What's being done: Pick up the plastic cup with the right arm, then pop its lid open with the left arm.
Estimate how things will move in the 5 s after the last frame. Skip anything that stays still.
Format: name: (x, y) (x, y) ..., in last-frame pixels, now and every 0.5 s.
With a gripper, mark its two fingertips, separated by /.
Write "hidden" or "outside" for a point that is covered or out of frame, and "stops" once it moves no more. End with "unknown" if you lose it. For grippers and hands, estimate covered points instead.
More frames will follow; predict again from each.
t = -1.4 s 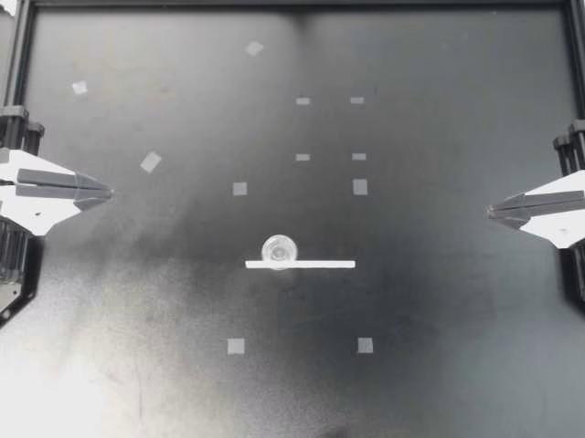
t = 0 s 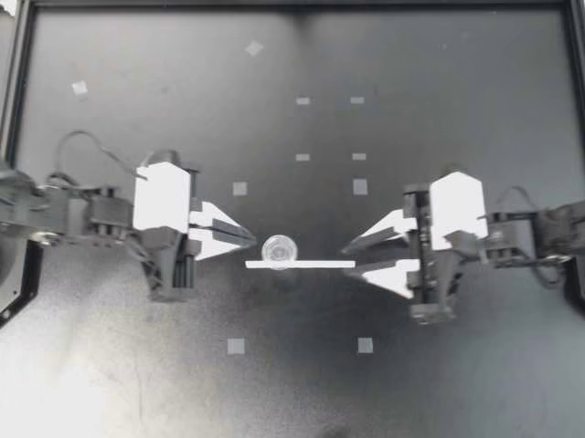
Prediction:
clear plastic cup with lid: (280, 252) (280, 252) (280, 252) (279, 252) (278, 252) (277, 252) (280, 256) (302, 241) (310, 226) (304, 222) (308, 227)
robot's left gripper: (241, 237)/(241, 237) (265, 248)/(265, 248) (267, 247)/(267, 248) (261, 247)/(261, 247) (260, 248)/(260, 248) (260, 248)/(260, 248) (258, 247)/(258, 247) (236, 210)/(237, 221) (241, 187)/(232, 209) (270, 219)/(255, 222) (270, 220)/(252, 224)
robot's right gripper: (355, 275)/(354, 239) (318, 268)/(323, 224) (301, 275)/(308, 227) (290, 278)/(296, 231) (285, 281)/(292, 234) (285, 274)/(290, 242) (284, 274)/(288, 250) (301, 260)/(301, 233) (324, 242)/(323, 211) (312, 241)/(312, 210) (307, 250)/(307, 221)

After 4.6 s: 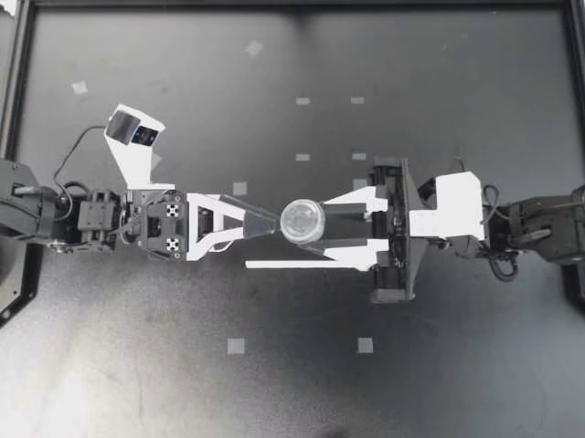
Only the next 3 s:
clear plastic cup with lid: (303, 222) (309, 228) (315, 235) (318, 243) stops
robot's left gripper: (270, 221)/(255, 225) (270, 219)/(252, 224) (256, 207)/(243, 250) (250, 200)/(245, 265) stops
robot's right gripper: (311, 243)/(311, 211) (306, 251)/(306, 222) (320, 255)/(320, 227) (323, 266)/(320, 236) stops

